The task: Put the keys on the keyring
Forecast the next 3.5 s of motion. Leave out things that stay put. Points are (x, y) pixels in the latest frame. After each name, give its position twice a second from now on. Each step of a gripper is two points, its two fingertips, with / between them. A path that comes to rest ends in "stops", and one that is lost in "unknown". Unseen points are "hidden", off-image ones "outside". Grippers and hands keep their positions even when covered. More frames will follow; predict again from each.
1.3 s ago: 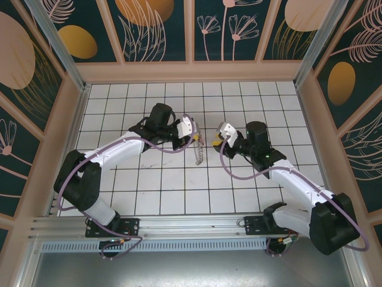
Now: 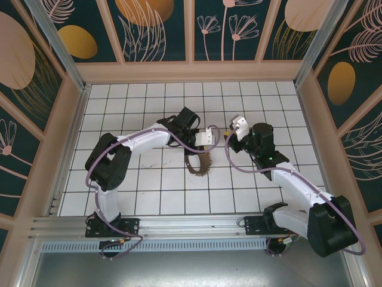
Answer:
metal keyring holder with key: (198, 159) (204, 161) (208, 161) stops
robot's left gripper: (206, 151)/(206, 151) (215, 154)/(215, 154) (217, 146)/(218, 149) (167, 113)/(185, 126) (114, 122)/(137, 124) (115, 127)/(137, 130) (111, 131)/(132, 134) (105, 130)/(126, 129)
robot's right gripper: (226, 132)/(230, 129) (231, 130)/(236, 127) (242, 127)/(248, 125) (268, 128)/(275, 129) (262, 130)/(269, 131) (258, 127)/(279, 130) stops

